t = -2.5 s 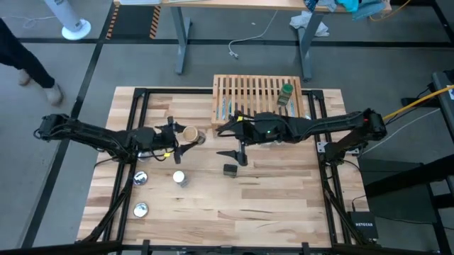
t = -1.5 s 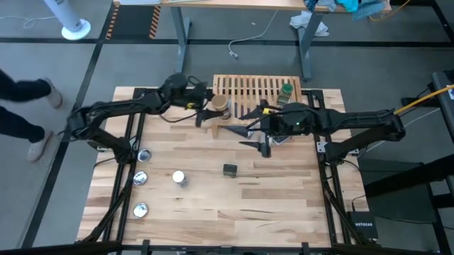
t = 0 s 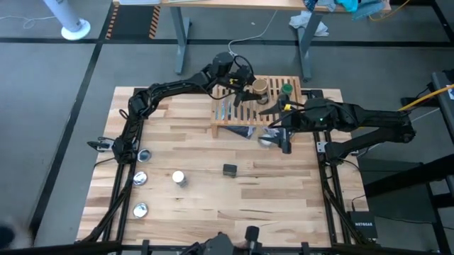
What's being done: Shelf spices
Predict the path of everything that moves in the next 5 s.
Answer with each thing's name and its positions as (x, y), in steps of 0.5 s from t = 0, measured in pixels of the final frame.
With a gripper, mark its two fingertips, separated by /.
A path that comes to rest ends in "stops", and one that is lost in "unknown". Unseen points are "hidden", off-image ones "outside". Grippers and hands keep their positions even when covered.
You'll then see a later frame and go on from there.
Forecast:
robot's left gripper: (263, 86)/(260, 97) (262, 88)/(259, 98) (262, 86)/(260, 99) (266, 83)/(264, 96) (264, 66)/(263, 80) (231, 73)/(231, 87) (186, 103)/(189, 118) (166, 134)/(171, 148) (166, 157)/(173, 169) (166, 172)/(173, 184) (171, 175)/(178, 186)
robot's right gripper: (260, 137)/(260, 114) (260, 138)/(260, 114) (260, 138)/(260, 114) (260, 138)/(260, 115) (260, 138)/(260, 115) (261, 139)/(261, 116) (261, 139)/(260, 116) (261, 142)/(260, 119) (262, 143)/(259, 120) (260, 145)/(258, 122) (256, 147)/(254, 125)

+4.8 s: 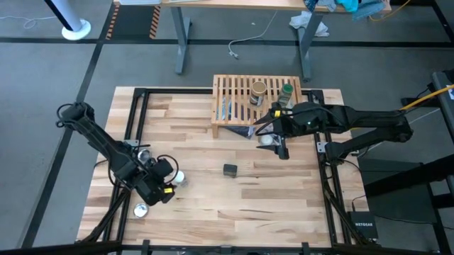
white-capped clear spice bottle: (180, 178) hidden hidden hidden hidden hidden (194, 111) (217, 103) (229, 92) stops
robot's left gripper: (170, 175)/(177, 186) (177, 175)/(184, 187) (181, 172)/(188, 183) (186, 172)/(190, 179) (186, 162)/(190, 169) (181, 125)/(186, 134) (199, 107)/(201, 116) (224, 99)/(223, 107) (236, 90)/(235, 97) (238, 91)/(237, 98) (232, 90)/(232, 97)

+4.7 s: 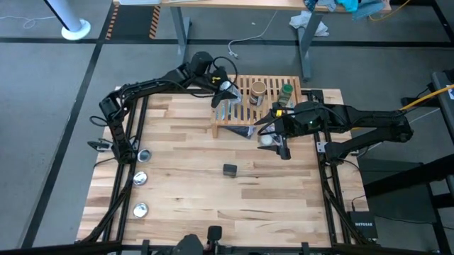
robot's left gripper: (237, 89)/(236, 96) (232, 90)/(231, 97) (235, 89)/(235, 99) (240, 87)/(240, 98) (242, 83)/(242, 95) (232, 72)/(233, 85) (202, 109)/(202, 121) (198, 143)/(197, 156) (207, 155)/(207, 167) (213, 163)/(213, 174) (223, 164)/(223, 175)
robot's right gripper: (258, 148)/(255, 125) (258, 148)/(255, 125) (258, 147)/(255, 125) (258, 147)/(255, 125) (258, 147)/(255, 125) (258, 147)/(255, 125) (259, 151)/(255, 129) (281, 166)/(274, 144) (288, 167)/(287, 145) (285, 173)/(286, 151) (287, 172)/(288, 150)

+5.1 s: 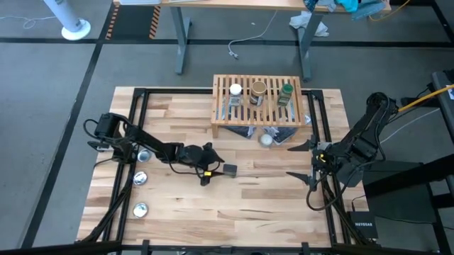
dark rectangular spice tin: (230, 171) (230, 171) (230, 169) (230, 168) (231, 166) (219, 123) (217, 107) (222, 112) stops
robot's left gripper: (225, 163)/(224, 174) (230, 163)/(229, 175) (235, 165)/(234, 176) (237, 168)/(236, 173) (238, 163)/(237, 168) (226, 121)/(226, 126) (222, 102)/(223, 107) (227, 108)/(227, 113) (228, 104)/(229, 114) (232, 93)/(233, 104) (200, 84)/(202, 96)
robot's right gripper: (287, 172)/(288, 150) (287, 172)/(288, 150) (287, 172)/(288, 150) (287, 173)/(288, 150) (287, 173)/(288, 150) (287, 173)/(288, 150) (287, 172)/(288, 150) (287, 172)/(288, 150) (287, 172)/(288, 150) (287, 172)/(288, 150) (295, 164)/(295, 142)

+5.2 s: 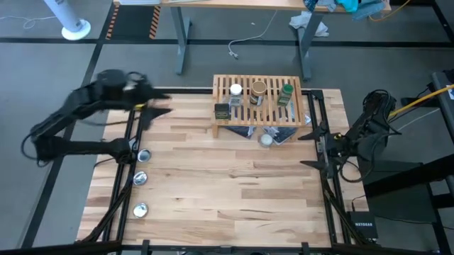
robot's left gripper: (172, 96)/(174, 107) (141, 125)/(139, 135) (167, 142)/(162, 151) (172, 150)/(166, 159) stops
robot's right gripper: (299, 163)/(297, 140) (296, 168)/(293, 146) (296, 167)/(293, 146) (297, 164)/(294, 143) (318, 169)/(306, 147) (328, 192)/(310, 172) (306, 200)/(290, 180) (306, 192)/(286, 177) (318, 186)/(299, 170) (315, 188)/(297, 172) (307, 184)/(292, 167)

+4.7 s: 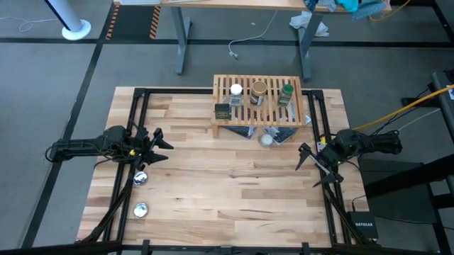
robot's right gripper: (313, 187)/(296, 171) (306, 183)/(292, 165) (295, 174)/(286, 154) (298, 177)/(287, 158) (287, 171)/(280, 152) (285, 167)/(280, 148) stops

